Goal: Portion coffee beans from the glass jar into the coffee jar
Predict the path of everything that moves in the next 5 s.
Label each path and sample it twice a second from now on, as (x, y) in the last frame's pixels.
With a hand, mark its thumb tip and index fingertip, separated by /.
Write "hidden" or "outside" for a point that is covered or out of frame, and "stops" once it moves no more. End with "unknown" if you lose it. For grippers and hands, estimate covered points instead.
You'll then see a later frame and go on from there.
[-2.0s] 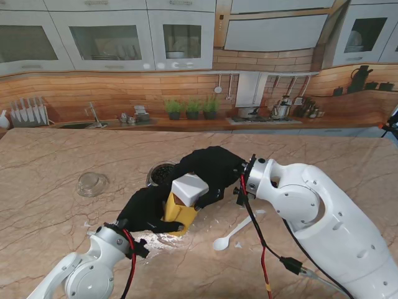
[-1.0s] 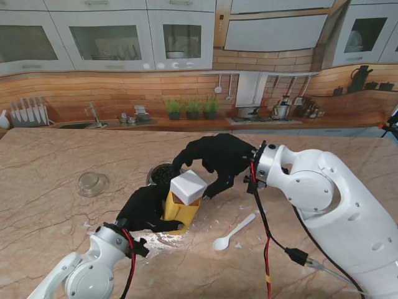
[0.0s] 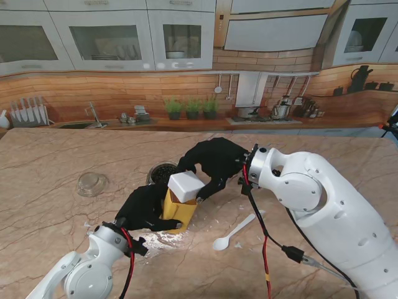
right hand: (198, 200)/(176, 174) (199, 200)/(169, 176) (201, 197)/(169, 169) (205, 187)/(167, 175) (206, 180)/(167, 180) (200, 187)/(170, 177) (193, 193)/(174, 174) (189, 197)/(175, 173) (195, 192)/(171, 176) (200, 187)/(168, 179) (202, 188)/(167, 179)

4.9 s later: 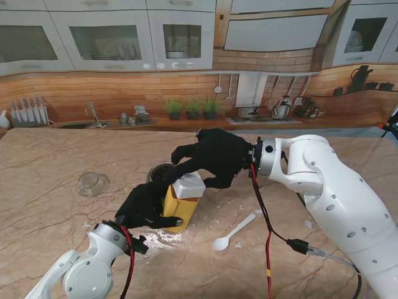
right hand: (204, 183)/(165, 181) (194, 199)/(169, 175) (191, 190)/(161, 174) (208, 177)/(166, 178) (199, 187)/(172, 179) (187, 190)/(173, 171) (208, 183)/(165, 178) (200, 192)/(168, 176) (194, 199)/(169, 173) (196, 191)/(161, 171) (199, 184)/(162, 176)

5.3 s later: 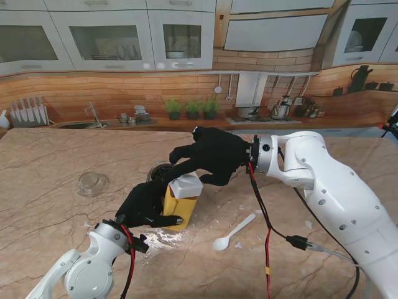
yellow coffee jar: (180, 207) (180, 207) (179, 204) (161, 196) (140, 188) (111, 180) (91, 174) (88, 154) (77, 148) (57, 156) (47, 167)
white square lid: (186, 184) (185, 186) (185, 181) (165, 173) (142, 166) (111, 158) (89, 154) (86, 134) (76, 129) (56, 136) (46, 148)
left hand: (182, 221)/(169, 182) (182, 221)/(169, 182) (182, 218)/(169, 179) (164, 210)/(150, 171) (145, 202)/(127, 165) (119, 192)/(95, 162) (100, 186)/(74, 159) (98, 164)/(71, 141) (89, 158)/(61, 136) (69, 164)/(41, 144) (59, 175)/(31, 155)
right hand: (201, 179)/(164, 181) (196, 198)/(169, 178) (177, 196)/(175, 164) (182, 186)/(183, 162) (185, 181)/(188, 163) (186, 184)/(189, 168) (183, 187)/(187, 172) (181, 188)/(186, 176) (179, 189)/(184, 177) (174, 190)/(179, 178) (172, 189)/(176, 178)

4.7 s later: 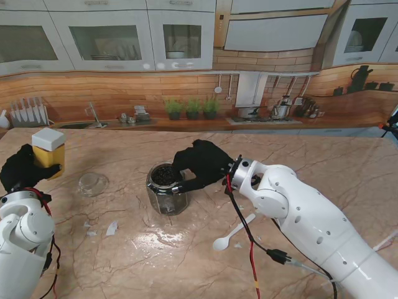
yellow coffee jar: (49, 159) (48, 171) (48, 178) (50, 180) (49, 181) (46, 183) (44, 182) stops
white square lid: (49, 140) (47, 152) (46, 160) (46, 162) (44, 165) (37, 168) (33, 168) stops
left hand: (61, 167)/(32, 147) (60, 179)/(32, 161) (59, 186)/(33, 168) (60, 188)/(35, 169) (59, 190)/(33, 172) (53, 193)/(29, 177) (49, 197)/(28, 180) (47, 199)/(28, 182) (40, 206)/(21, 186) (55, 209)/(42, 187) (93, 207)/(93, 183)
right hand: (172, 190)/(177, 178) (172, 189)/(175, 178) (171, 190)/(174, 178) (170, 190)/(173, 178) (170, 191)/(173, 178) (170, 192)/(173, 178) (170, 192)/(173, 179) (169, 192)/(171, 179) (167, 193)/(169, 180) (169, 193)/(171, 180) (174, 192)/(177, 179)

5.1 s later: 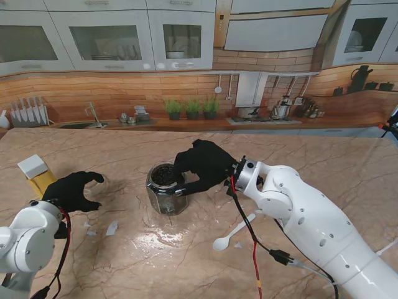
clear glass lid: (92, 184) (92, 184) (92, 184) (92, 184) (92, 184) (94, 181) (96, 179) (99, 181) (100, 179) (108, 165) (122, 159)
left hand: (101, 206)/(102, 181) (108, 190)/(111, 166) (103, 187)/(106, 164) (97, 186)/(100, 166) (95, 189)/(98, 171) (97, 187)/(101, 171) (99, 185)/(102, 169) (101, 188)/(106, 172) (102, 187)/(108, 169) (109, 174)/(119, 156) (122, 169)/(134, 150)
right hand: (176, 192)/(178, 180) (178, 192)/(182, 182) (178, 194)/(182, 183) (177, 195)/(181, 183) (176, 194)/(180, 183) (176, 194)/(181, 183) (177, 193)/(180, 183) (177, 193)/(181, 183) (180, 193)/(185, 183) (188, 194)/(194, 184) (196, 195)/(202, 185)

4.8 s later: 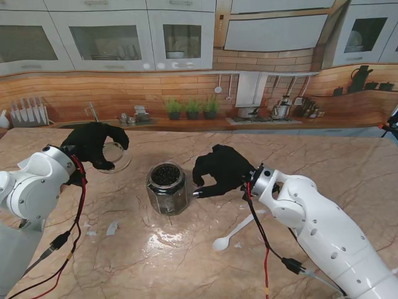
clear glass lid: (114, 157) (135, 162) (156, 168) (167, 170) (165, 169) (164, 169) (166, 172) stops
left hand: (114, 167)/(126, 148) (135, 171)/(147, 153) (156, 175)/(169, 158) (167, 177)/(180, 160) (165, 176)/(177, 159) (165, 176)/(176, 159) (167, 179)/(178, 162) (167, 181)/(178, 164) (165, 181)/(177, 164) (168, 181)/(177, 164) (171, 181)/(178, 163)
right hand: (193, 194)/(200, 184) (199, 196)/(207, 186) (205, 197)/(214, 187) (208, 198)/(218, 188) stops

